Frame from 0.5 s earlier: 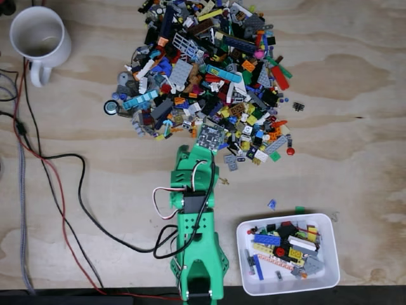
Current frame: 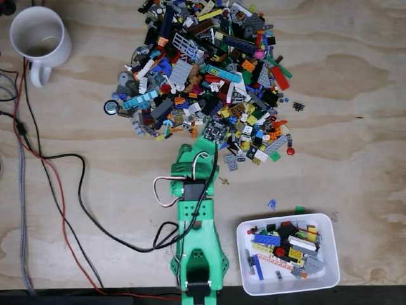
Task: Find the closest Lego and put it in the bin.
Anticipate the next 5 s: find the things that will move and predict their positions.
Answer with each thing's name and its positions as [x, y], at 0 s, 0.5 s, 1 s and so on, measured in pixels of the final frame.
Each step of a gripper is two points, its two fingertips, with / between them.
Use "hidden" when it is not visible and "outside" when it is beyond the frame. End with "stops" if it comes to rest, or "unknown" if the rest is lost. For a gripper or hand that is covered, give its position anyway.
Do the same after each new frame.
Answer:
small gray Lego piece: [230, 158] hidden hidden hidden hidden hidden hidden hidden hidden hidden [277, 268]
gray square Lego plate: [233, 166] hidden hidden hidden hidden hidden hidden hidden [238, 173] [238, 173] hidden
gripper: [200, 152]/[194, 159] [227, 163]/[219, 163] [224, 168]/[216, 168] [228, 168]/[219, 167] [230, 167]/[222, 166] [232, 167]/[226, 167] [232, 167]/[226, 167] [240, 164]/[233, 164] [285, 224]/[278, 221] [299, 241]/[286, 235] [249, 157]/[238, 163]

